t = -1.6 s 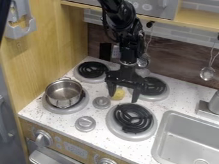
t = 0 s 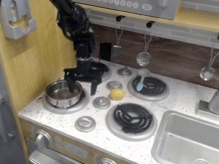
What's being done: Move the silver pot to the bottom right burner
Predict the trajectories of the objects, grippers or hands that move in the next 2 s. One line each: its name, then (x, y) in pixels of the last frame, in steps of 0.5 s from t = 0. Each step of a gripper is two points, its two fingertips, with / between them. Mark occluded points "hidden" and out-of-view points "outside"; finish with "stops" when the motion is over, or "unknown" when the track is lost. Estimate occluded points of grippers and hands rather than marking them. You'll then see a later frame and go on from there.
silver pot: (64, 93) (64, 93) (63, 94) (91, 94) (120, 103)
black robot gripper: (72, 92)/(93, 95) (74, 96)/(87, 99) (78, 98)/(82, 99) (106, 98)/(110, 100) (136, 111)/(139, 112)

